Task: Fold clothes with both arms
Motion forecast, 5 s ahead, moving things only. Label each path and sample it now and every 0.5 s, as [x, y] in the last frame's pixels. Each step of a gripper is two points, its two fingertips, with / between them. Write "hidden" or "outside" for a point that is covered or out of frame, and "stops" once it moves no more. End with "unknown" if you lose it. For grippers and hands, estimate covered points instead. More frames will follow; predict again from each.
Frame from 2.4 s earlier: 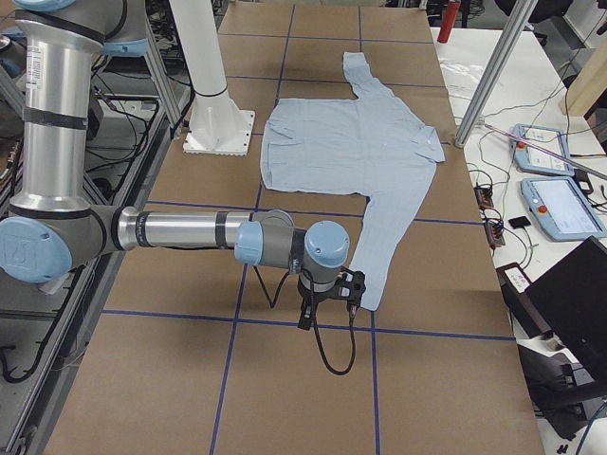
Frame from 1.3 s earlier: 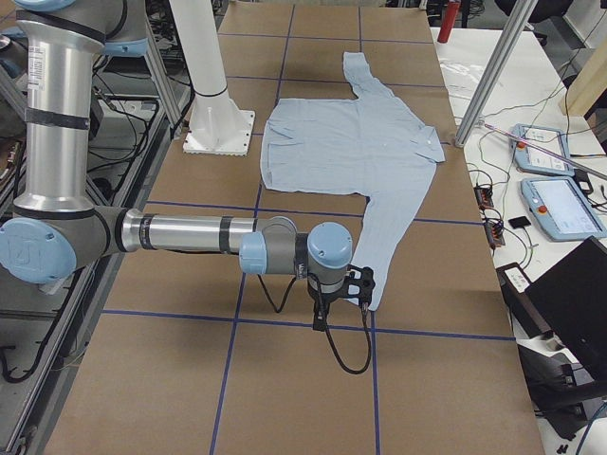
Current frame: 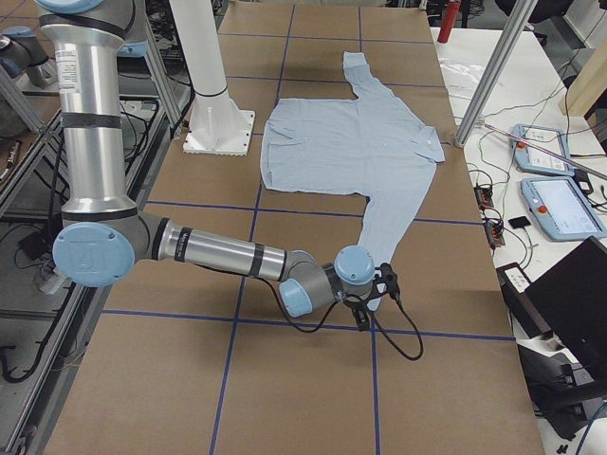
robot's right gripper: [350, 294]/[358, 324] [363, 280]/[374, 307] [369, 283]/[382, 309] [368, 291]/[382, 316] [368, 295]/[380, 317] [371, 298]/[379, 312] [376, 302]/[377, 304] [381, 291]/[381, 291] [387, 241]/[387, 242] [378, 188]/[378, 188] [372, 145]/[372, 145]

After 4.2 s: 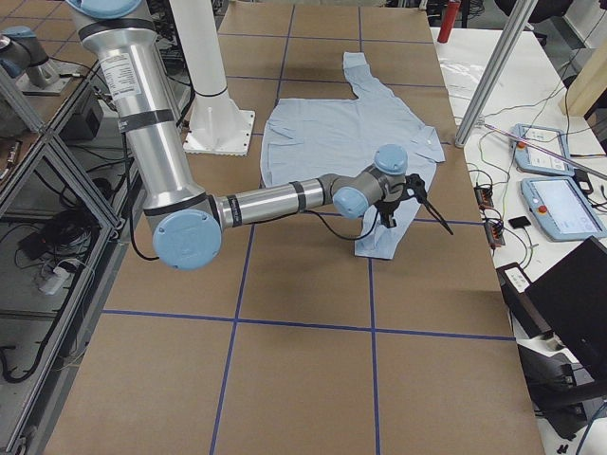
robot's left gripper: outside outside outside/[363, 1] outside/[362, 3] outside/[362, 3] outside/[362, 3] outside/[362, 3] [368, 2]/[365, 10] [361, 28]/[362, 35] [350, 44]/[353, 51] [347, 48]/[350, 55]
robot's right gripper: [384, 219]/[384, 219] [375, 169]/[375, 169] [373, 129]/[373, 129] [384, 105]/[384, 105] [390, 106]/[390, 107] [389, 102]/[389, 102] [388, 96]/[388, 104] [385, 88]/[386, 105] [380, 94]/[381, 110] [373, 109]/[375, 125] [370, 112]/[373, 128]

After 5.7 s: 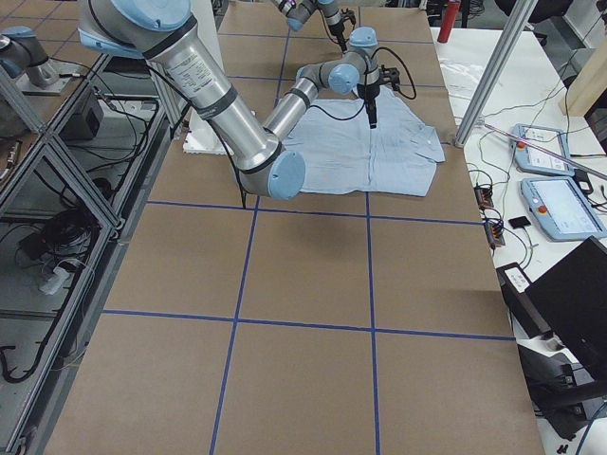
robot's left gripper: [344, 50]/[346, 56] [345, 52]/[346, 55] [347, 53]/[347, 53] [351, 48]/[351, 48] [366, 49]/[367, 49] [379, 68]/[379, 68] [374, 97]/[374, 97] [373, 113]/[373, 113] [355, 145]/[358, 145] [340, 142]/[347, 145] [332, 112]/[337, 116]
robot's right gripper: [371, 112]/[373, 128] [371, 112]/[373, 128] [370, 115]/[373, 131] [368, 128]/[371, 144] [364, 156]/[370, 174] [358, 195]/[367, 214] [353, 205]/[362, 225] [353, 206]/[362, 226] [356, 212]/[365, 233] [356, 209]/[366, 230] [352, 198]/[359, 219]

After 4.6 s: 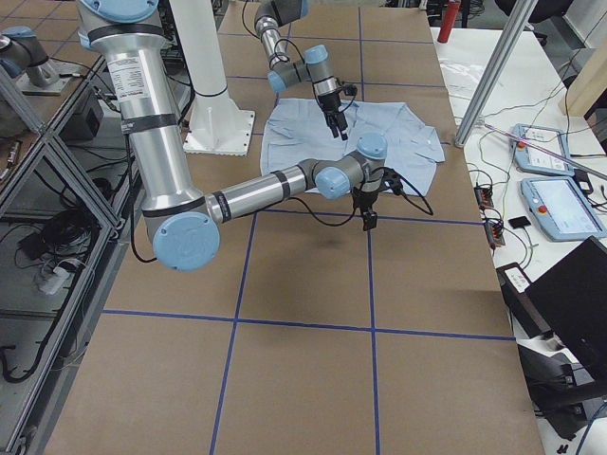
robot's left gripper: [337, 135]/[345, 137] [329, 104]/[333, 109] [319, 82]/[321, 89] [317, 76]/[319, 82] [316, 76]/[318, 82] [316, 77]/[318, 83] [317, 77]/[318, 83] [317, 77]/[318, 83] [317, 77]/[319, 83] [305, 83]/[306, 91] [284, 89]/[285, 99]
robot's right gripper: [357, 207]/[366, 228] [346, 194]/[352, 216] [317, 177]/[319, 198] [284, 174]/[284, 194] [274, 179]/[273, 196] [272, 185]/[271, 193] [271, 187]/[270, 194] [270, 188]/[270, 193] [270, 183]/[270, 183] [272, 173]/[272, 173] [273, 170]/[273, 170]

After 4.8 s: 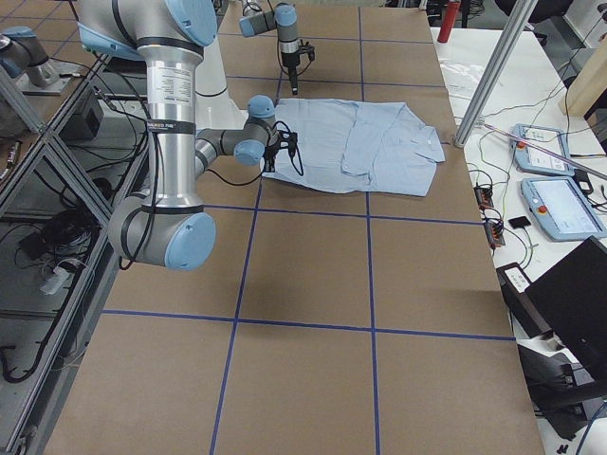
light blue long-sleeved shirt: [351, 146] [351, 146] [352, 146] [352, 146] [353, 146] [353, 146] [353, 146] [355, 146] [358, 146] [361, 146] [363, 146]
robot's left gripper: [292, 87]/[293, 96] [280, 91]/[281, 101] [278, 94]/[279, 103] [280, 96]/[281, 105] [283, 98]/[284, 106] [283, 99]/[284, 106] [283, 101]/[284, 106] [284, 103]/[284, 104] [287, 100]/[287, 100] [296, 92]/[296, 92] [297, 91]/[297, 91]
robot's right gripper: [273, 171]/[273, 171] [274, 169]/[274, 169] [276, 168]/[276, 168] [277, 168]/[277, 168] [278, 168]/[278, 168] [278, 168]/[278, 168] [279, 168]/[279, 168] [280, 168]/[280, 168] [283, 167]/[283, 167] [290, 160]/[290, 160] [297, 161]/[297, 161]

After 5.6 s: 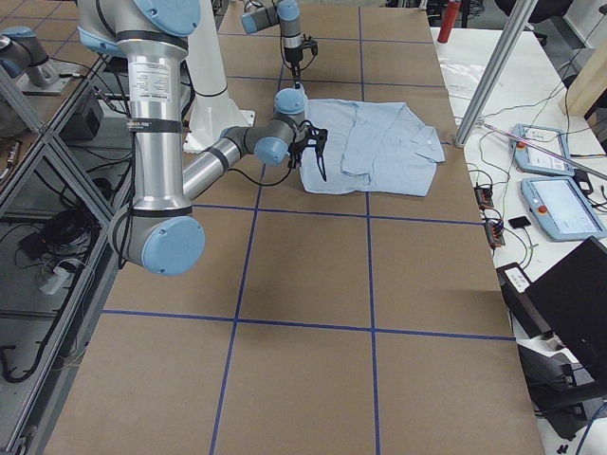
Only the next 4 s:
light blue long-sleeved shirt: [365, 146] [367, 146] [368, 146] [372, 146] [378, 146] [383, 146] [387, 145] stops
robot's left gripper: [299, 89]/[299, 89] [301, 85]/[301, 85] [300, 84]/[300, 84] [306, 80]/[306, 80] [329, 77]/[329, 77] [352, 82]/[352, 82] [370, 79]/[370, 79] [383, 85]/[383, 85] [395, 85]/[395, 85]
robot's right gripper: [299, 166]/[299, 166] [300, 166]/[300, 166] [303, 164]/[303, 164] [317, 157]/[317, 157] [341, 155]/[341, 155] [369, 156]/[369, 156] [386, 157]/[386, 157] [402, 157]/[402, 157] [414, 164]/[414, 164]

